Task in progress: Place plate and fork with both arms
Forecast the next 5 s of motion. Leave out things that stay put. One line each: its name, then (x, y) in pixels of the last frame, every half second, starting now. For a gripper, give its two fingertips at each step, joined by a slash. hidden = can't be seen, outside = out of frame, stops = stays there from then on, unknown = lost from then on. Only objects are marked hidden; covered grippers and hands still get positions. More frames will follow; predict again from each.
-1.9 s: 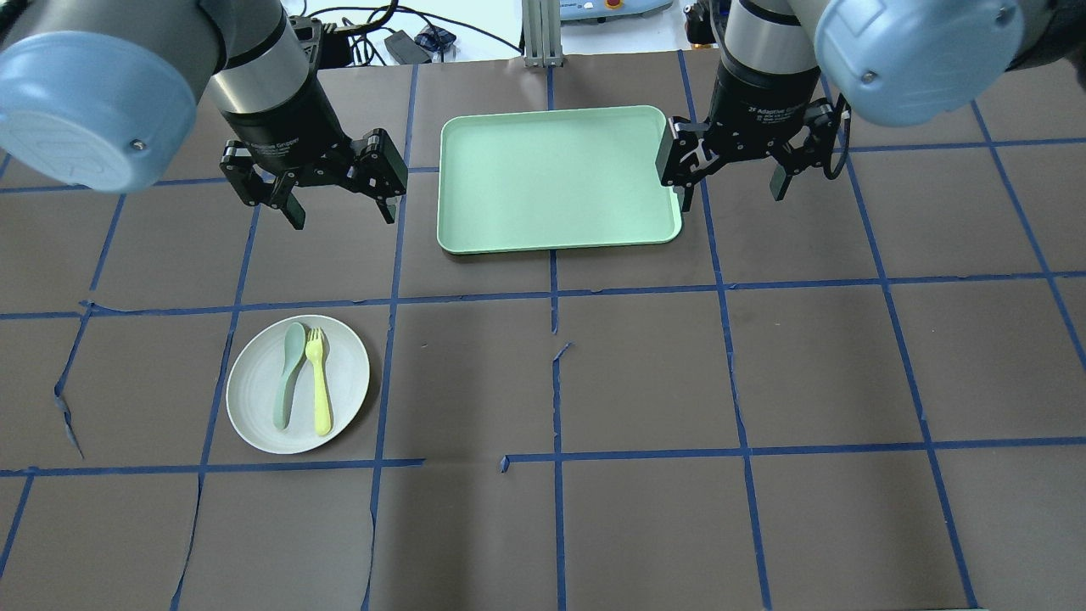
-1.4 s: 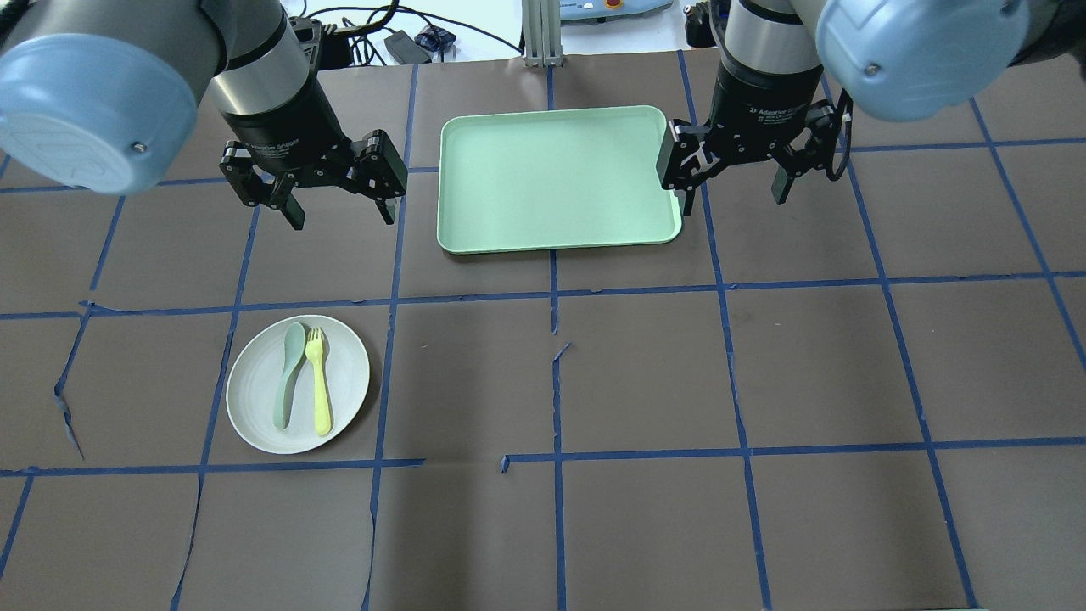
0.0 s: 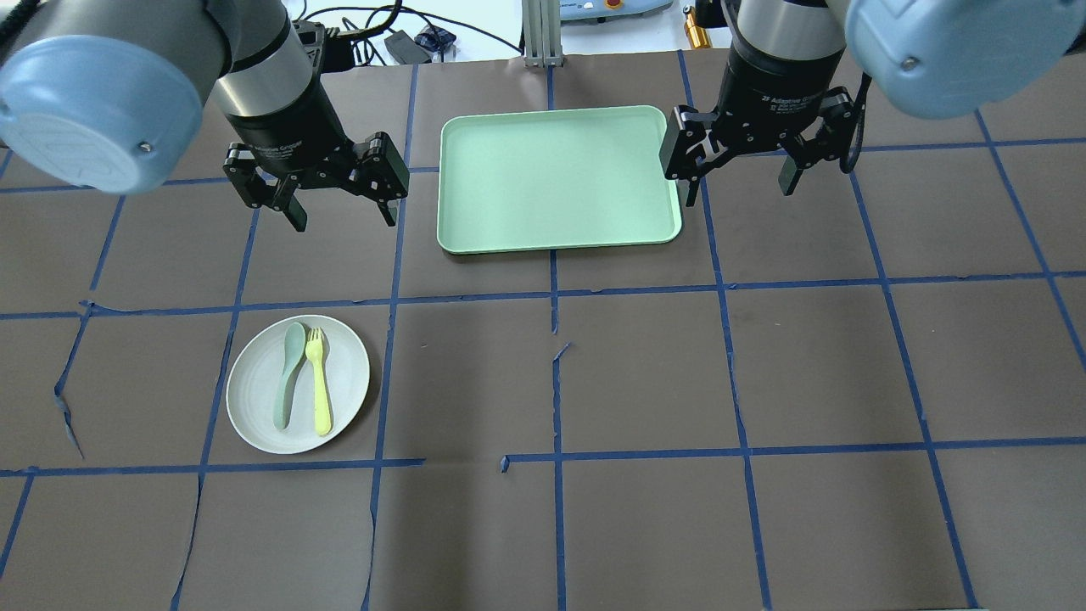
white round plate: (297, 384) (297, 384) (297, 384) (297, 384) (297, 384) (297, 384) (295, 385) (294, 387) (282, 339) (343, 271) (417, 199)
yellow plastic fork: (319, 380) (319, 380) (319, 380) (319, 380) (319, 380) (319, 380) (317, 382) (314, 385) (304, 341) (362, 272) (432, 199)
pale green spoon: (288, 372) (288, 372) (288, 372) (288, 372) (288, 372) (288, 372) (285, 373) (282, 375) (274, 325) (333, 259) (402, 191)
robot's left gripper: (310, 228)/(391, 222) (312, 232)/(393, 226) (310, 238)/(391, 232) (239, 253)/(314, 248) (179, 324)/(236, 320) (198, 385)/(242, 382) (218, 400)/(252, 397) (235, 401)/(246, 400) (221, 352)/(224, 352) (248, 278)/(251, 277) (386, 206)/(388, 205)
robot's right gripper: (692, 199)/(780, 190) (692, 202)/(780, 192) (691, 204)/(778, 194) (689, 214)/(774, 205) (689, 219)/(773, 209) (689, 228)/(772, 219) stops

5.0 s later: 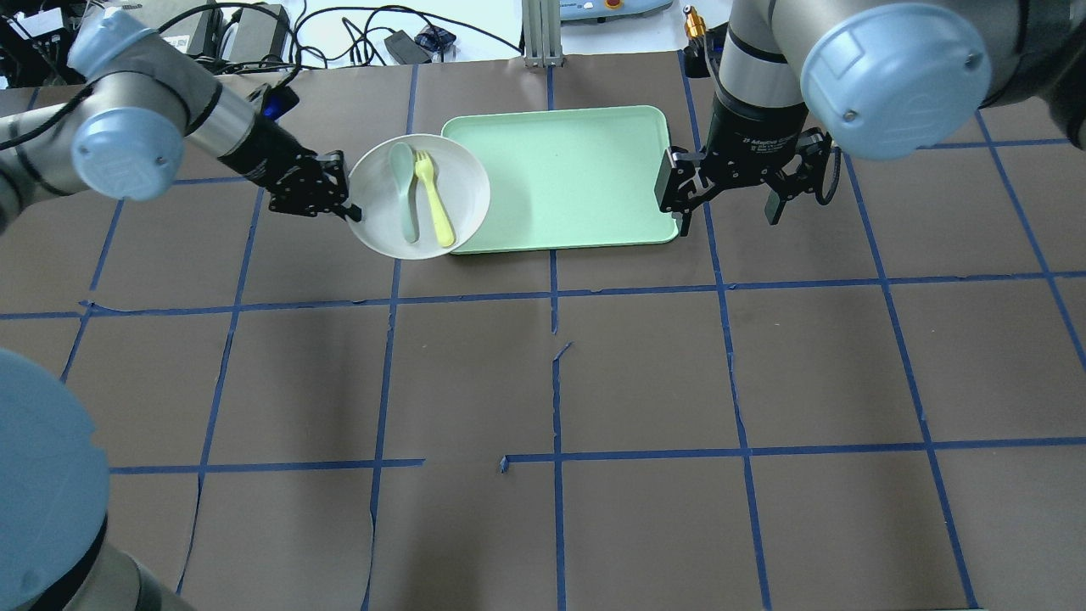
white round plate: (419, 197) (493, 186) (560, 177) (560, 184) stops
yellow plastic fork: (434, 197) (507, 187) (572, 179) stops
pale green spoon: (404, 188) (480, 179) (548, 171) (548, 177) stops
robot's left gripper: (390, 205)/(392, 203) (483, 183)/(485, 181) (502, 194)/(504, 193) (500, 196)/(508, 193) (416, 181)/(466, 175) (324, 174)/(380, 173) (314, 188)/(371, 187) stops
robot's right gripper: (685, 227)/(765, 217) (683, 223)/(762, 213) (680, 225)/(760, 216) (677, 216)/(755, 208) (647, 139)/(715, 133) (595, 149)/(633, 145) (572, 172)/(605, 170) (561, 187)/(590, 185) (559, 193)/(586, 191) (559, 192)/(586, 189) (567, 192)/(575, 191)

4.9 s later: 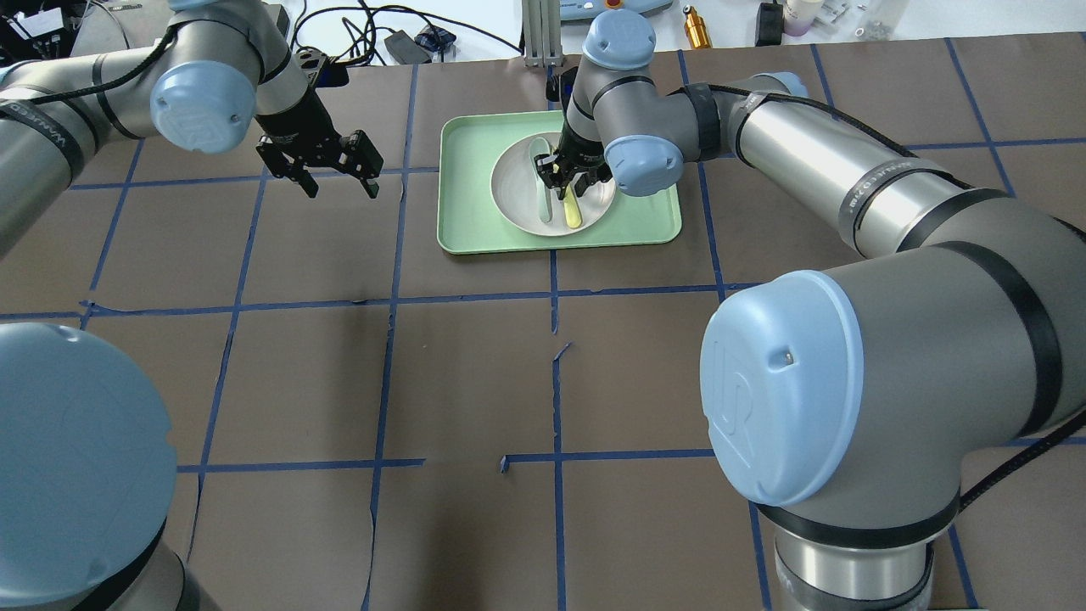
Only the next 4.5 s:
yellow plastic fork: (567, 185) (570, 174) (580, 160) (630, 149) (647, 174) (650, 183) stops
robot's left gripper: (317, 195)/(373, 194) (317, 195)/(372, 195) (316, 194)/(372, 194) (322, 202)/(377, 201) (324, 205)/(380, 205) (318, 196)/(375, 196) (296, 191)/(362, 186) (282, 197)/(361, 193) (281, 207)/(363, 202) (288, 218)/(369, 211)
robot's right gripper: (564, 192)/(579, 190) (570, 188)/(575, 187) (585, 156)/(591, 156) (637, 154)/(643, 154) (636, 175)/(653, 175) (628, 148)/(682, 149) (676, 149)/(747, 146) (697, 179)/(780, 174) (700, 190)/(784, 185) (698, 188)/(784, 182)

